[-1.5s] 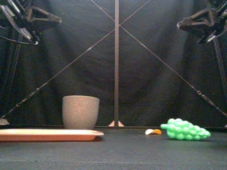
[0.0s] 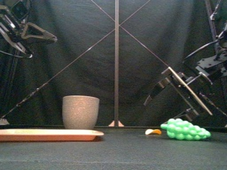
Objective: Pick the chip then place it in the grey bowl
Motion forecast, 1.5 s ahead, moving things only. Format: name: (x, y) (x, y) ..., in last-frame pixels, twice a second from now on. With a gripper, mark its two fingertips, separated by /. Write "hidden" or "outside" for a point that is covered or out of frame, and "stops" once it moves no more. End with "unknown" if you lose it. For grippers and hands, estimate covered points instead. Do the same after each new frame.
left gripper: (56, 39)/(56, 41) (55, 43)/(54, 45) (54, 45)/(53, 48) (54, 45)/(53, 48)
right gripper: (144, 105)/(165, 122) (142, 115)/(159, 133) (137, 116)/(153, 133) (138, 117)/(153, 133)

